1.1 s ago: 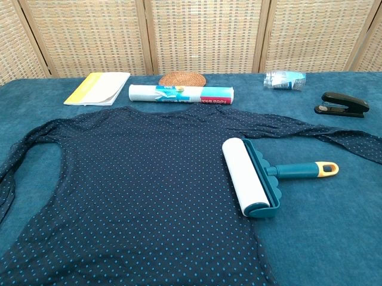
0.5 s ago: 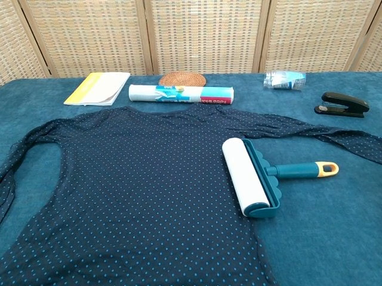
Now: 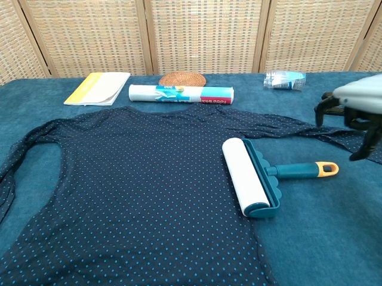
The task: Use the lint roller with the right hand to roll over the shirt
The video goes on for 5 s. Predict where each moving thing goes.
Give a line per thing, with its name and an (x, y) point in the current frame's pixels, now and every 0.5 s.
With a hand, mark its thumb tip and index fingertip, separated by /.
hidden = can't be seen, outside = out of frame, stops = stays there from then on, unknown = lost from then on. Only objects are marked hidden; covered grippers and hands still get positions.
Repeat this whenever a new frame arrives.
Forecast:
teal lint roller with white roll: (265, 176) (265, 176) (265, 176) (272, 173) (257, 146) (249, 138) (225, 163) (197, 194) (218, 180) (254, 149) (229, 170)
right robot hand: (352, 159)/(319, 125) (303, 175)/(285, 153) (301, 183)/(287, 163) (308, 175)/(297, 160) (295, 131)/(284, 119) (284, 117)/(272, 108) (259, 138)/(245, 130) (232, 163)/(215, 156) (250, 150)/(234, 145) (284, 124)/(270, 118) (260, 144)/(243, 137)

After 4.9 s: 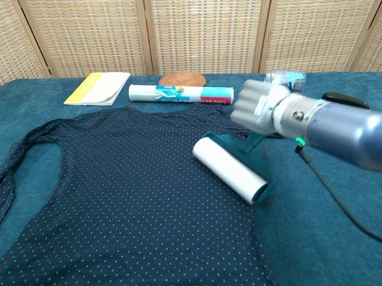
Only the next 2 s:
teal lint roller with white roll: (239, 160) (186, 212) (229, 169) (282, 140) (282, 145)
right robot hand: (271, 135)/(255, 128) (214, 181)/(195, 175) (257, 143)/(240, 137) (318, 112)/(294, 99) (332, 110)/(276, 67)

